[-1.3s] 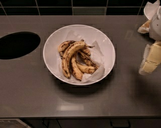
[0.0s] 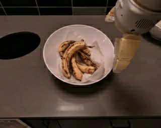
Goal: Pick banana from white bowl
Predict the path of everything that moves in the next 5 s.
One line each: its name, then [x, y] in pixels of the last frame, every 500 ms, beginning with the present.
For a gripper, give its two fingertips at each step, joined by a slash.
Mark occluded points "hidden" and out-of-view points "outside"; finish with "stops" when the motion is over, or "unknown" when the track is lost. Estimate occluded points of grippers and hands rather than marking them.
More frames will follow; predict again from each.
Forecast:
robot gripper: [117, 71]/[107, 20] [112, 70]/[101, 19] [99, 70]/[87, 24] [94, 68]/[84, 30] [90, 65]/[81, 32] [87, 62]/[78, 32] [83, 60]/[77, 40] [83, 62]/[77, 41] [82, 61]/[77, 43] [80, 58]/[77, 45] [78, 55]/[76, 46]

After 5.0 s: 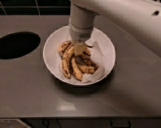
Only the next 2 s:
spotted yellow banana: [70, 54] [70, 53] [70, 52] [67, 47] [62, 40]
robot gripper: [78, 55]/[76, 46] [78, 54]/[76, 46] [78, 53]/[76, 44] [75, 48]/[74, 39] [71, 40]/[70, 31]

